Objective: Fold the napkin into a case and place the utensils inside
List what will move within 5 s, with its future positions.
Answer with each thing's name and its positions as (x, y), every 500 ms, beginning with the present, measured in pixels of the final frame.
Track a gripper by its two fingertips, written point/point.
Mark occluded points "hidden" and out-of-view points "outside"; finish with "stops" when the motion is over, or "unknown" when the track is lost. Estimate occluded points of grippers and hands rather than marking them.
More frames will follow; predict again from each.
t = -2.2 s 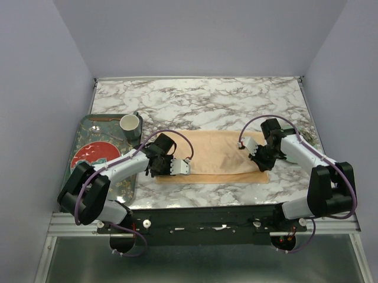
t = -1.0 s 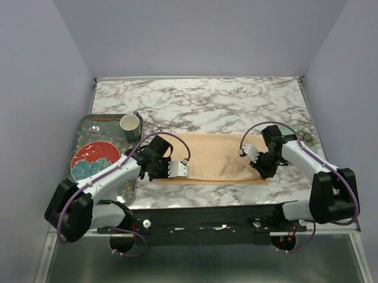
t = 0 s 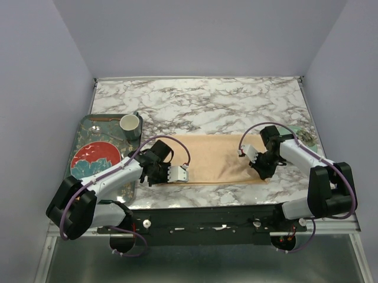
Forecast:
robot's left gripper: (161, 182)/(161, 182) (161, 183)/(161, 183) (164, 162)/(166, 181) (183, 110)/(197, 125) (203, 131)/(213, 131) (208, 139)/(215, 133) (198, 139)/(204, 133) (192, 138)/(198, 133) (191, 138)/(197, 134) (191, 139)/(197, 134) (190, 132)/(199, 131)
robot's right gripper: (262, 178)/(262, 178) (263, 178)/(263, 178) (257, 171)/(264, 156) (241, 107)/(256, 95) (217, 124)/(224, 126) (213, 130)/(217, 137) (215, 134)/(219, 143) (215, 132)/(219, 142) (223, 128)/(227, 139) (238, 126)/(242, 136) (240, 126)/(245, 135)

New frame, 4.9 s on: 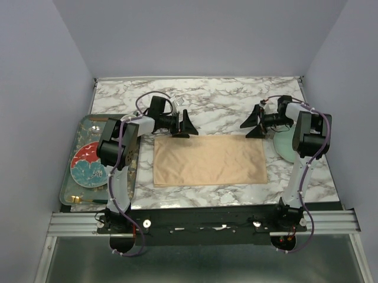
robot's left gripper: (190, 135)/(198, 133) (180, 113)/(193, 127) (170, 110)/(175, 125) (169, 117)/(171, 132) (156, 122)/(158, 136) (154, 120)/(156, 134) (164, 106)/(179, 119) (150, 159)/(156, 159) (150, 159)/(156, 159) (155, 158)/(161, 158) (156, 156)/(156, 156)
robot's right gripper: (240, 127)/(245, 136) (238, 124)/(246, 131) (228, 133)/(238, 141) (229, 141)/(240, 149) (229, 141)/(241, 150) (229, 141)/(241, 149) (234, 139)/(246, 143) (243, 147)/(257, 149) (245, 148)/(259, 151) stops

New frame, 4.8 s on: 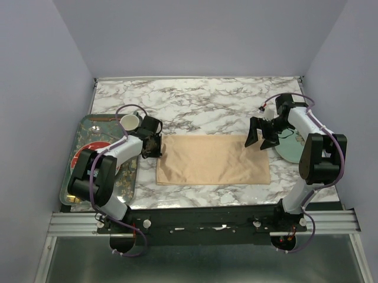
peach cloth napkin: (213, 160) (207, 160) (211, 160) (219, 159) (223, 159) (226, 160) (229, 160) stops
robot's left gripper: (159, 156)/(159, 156) (151, 151)/(151, 151) (166, 147)/(166, 147) (202, 149)/(202, 149) (227, 153)/(227, 153) (237, 149)/(237, 149) (205, 139)/(214, 138) (205, 151)/(216, 152) (209, 149)/(220, 150) (213, 154)/(222, 155) (212, 153)/(220, 154)
robot's right gripper: (246, 145)/(260, 149) (247, 146)/(261, 149) (247, 147)/(261, 149) (246, 148)/(260, 151) (246, 147)/(256, 151) (245, 149)/(254, 153) (244, 148)/(253, 154) (241, 148)/(250, 155) (240, 150)/(250, 158) stops

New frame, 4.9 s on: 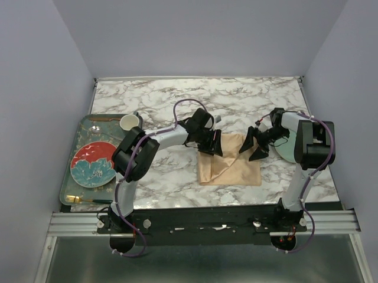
robot's left gripper: (214, 154)/(222, 155) (211, 152)/(218, 153) (216, 155)/(217, 155) (216, 150)/(224, 153) (215, 146)/(222, 150) (208, 141)/(216, 145) (207, 140)/(215, 144) stops
robot's right gripper: (240, 152)/(249, 160) (240, 152)/(249, 160) (240, 152)/(249, 160) (240, 150)/(248, 158) (241, 145)/(247, 151) (241, 144)/(246, 149) (241, 144)/(245, 148) (240, 146)/(244, 149) (241, 147)/(243, 149) (239, 150)/(242, 151) (241, 151)/(241, 151)

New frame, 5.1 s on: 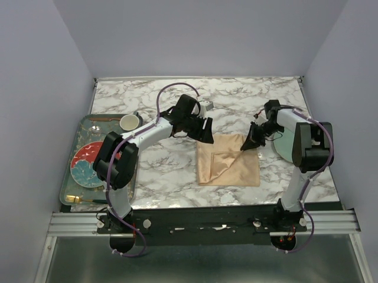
robot's left gripper: (205, 139)/(213, 142) (205, 140)/(213, 143) (204, 141)/(212, 144) (204, 143)/(212, 146) (218, 150)/(225, 154) (222, 151)/(229, 154) (226, 156)/(230, 157) (232, 157)/(232, 157) (249, 166)/(249, 166) (228, 153)/(231, 155) (226, 157)/(229, 158)
robot's right gripper: (242, 150)/(242, 150) (249, 151)/(249, 151) (253, 153)/(253, 153) (255, 154)/(255, 154) stops

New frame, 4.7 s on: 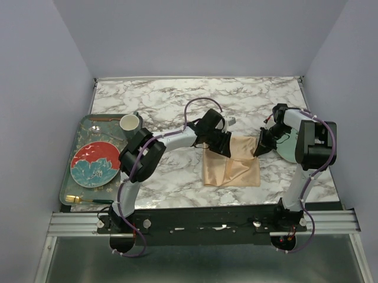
robot's left gripper: (227, 155)/(230, 156) (227, 156)/(230, 157) (231, 159)/(231, 159) (242, 164)/(242, 164) (252, 175)/(252, 175) (235, 151)/(240, 153) (230, 161)/(235, 163) (234, 166)/(240, 168) (227, 167)/(233, 169) (228, 172)/(235, 173) (235, 170)/(241, 171)

